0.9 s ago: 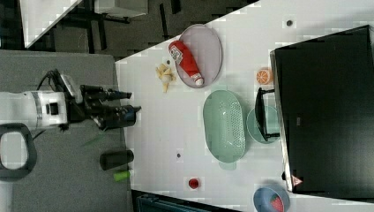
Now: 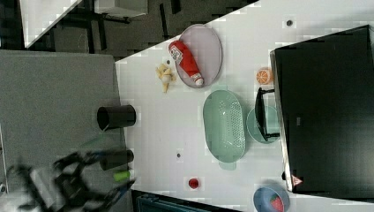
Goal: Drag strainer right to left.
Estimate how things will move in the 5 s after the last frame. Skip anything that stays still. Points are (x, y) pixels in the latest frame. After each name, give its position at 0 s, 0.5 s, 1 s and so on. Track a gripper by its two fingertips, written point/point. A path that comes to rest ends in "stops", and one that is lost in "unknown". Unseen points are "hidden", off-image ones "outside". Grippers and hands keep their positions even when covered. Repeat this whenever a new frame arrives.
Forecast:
green oval strainer: (224, 127) (224, 127) (224, 127) (223, 126) (220, 126) (216, 125) (205, 130) (195, 133) (187, 132) (176, 131) (166, 131)
black robot gripper: (125, 152)/(134, 181) (163, 132)/(171, 159) (200, 111)/(208, 137) (211, 102)/(219, 125) (214, 108)/(220, 131) (215, 114)/(220, 136) (202, 118)/(206, 140) (192, 122)/(196, 142) (184, 120)/(186, 140) (175, 118)/(177, 138) (165, 117)/(167, 137)

